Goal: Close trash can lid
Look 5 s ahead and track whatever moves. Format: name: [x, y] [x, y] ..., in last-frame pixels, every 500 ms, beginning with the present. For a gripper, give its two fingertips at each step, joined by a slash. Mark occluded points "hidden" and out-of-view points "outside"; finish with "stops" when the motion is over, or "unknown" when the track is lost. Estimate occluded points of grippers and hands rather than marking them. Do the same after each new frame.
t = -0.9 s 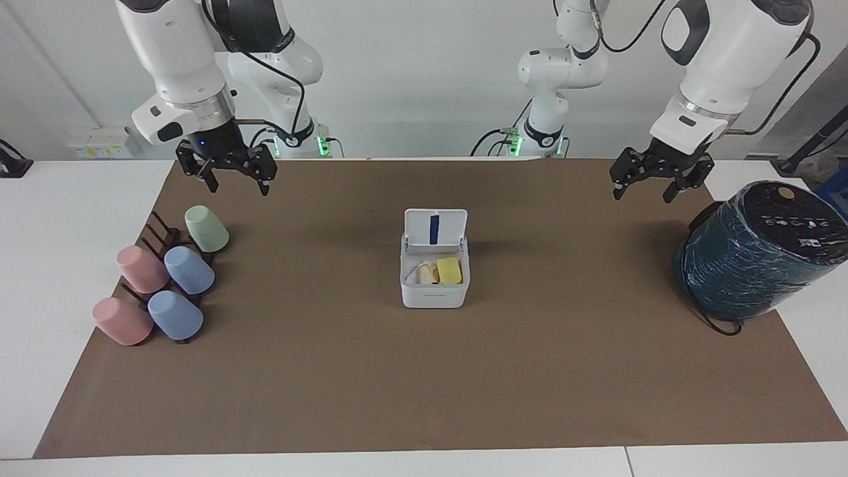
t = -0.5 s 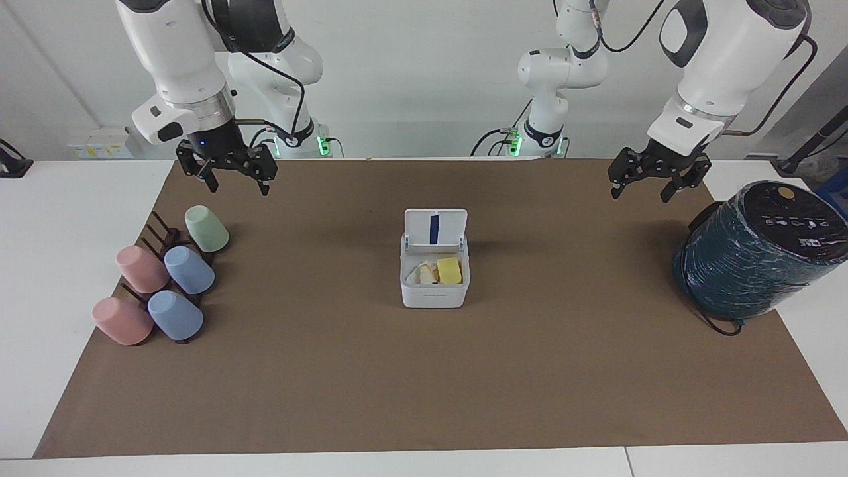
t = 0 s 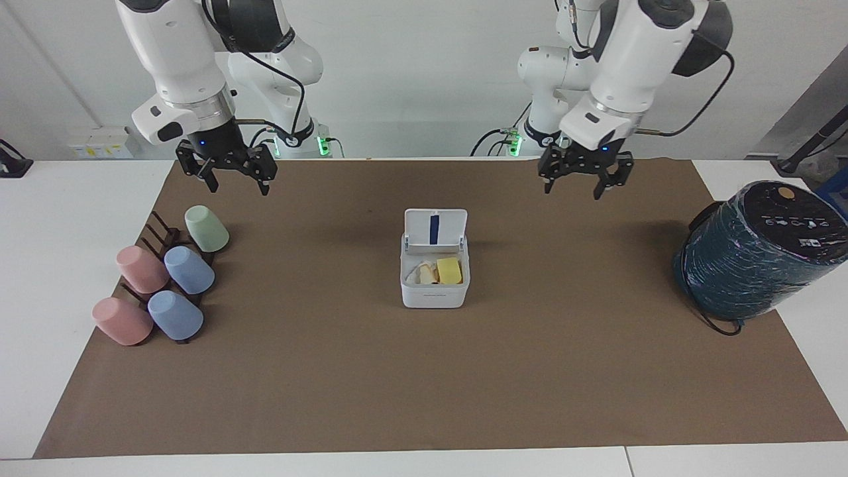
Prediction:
white trash can lid: [435, 228] [435, 228] [435, 230] [435, 237] [435, 248] [435, 256] stops
right gripper: [547, 193]/[596, 199] [489, 193]/[514, 196] [447, 204]/[459, 206] [437, 229]/[446, 230] [436, 249]/[442, 250] [433, 259]/[437, 261] [431, 265]/[435, 267] [445, 266]/[449, 268] [531, 253]/[537, 255] [624, 222]/[629, 222] [620, 214]/[650, 215]

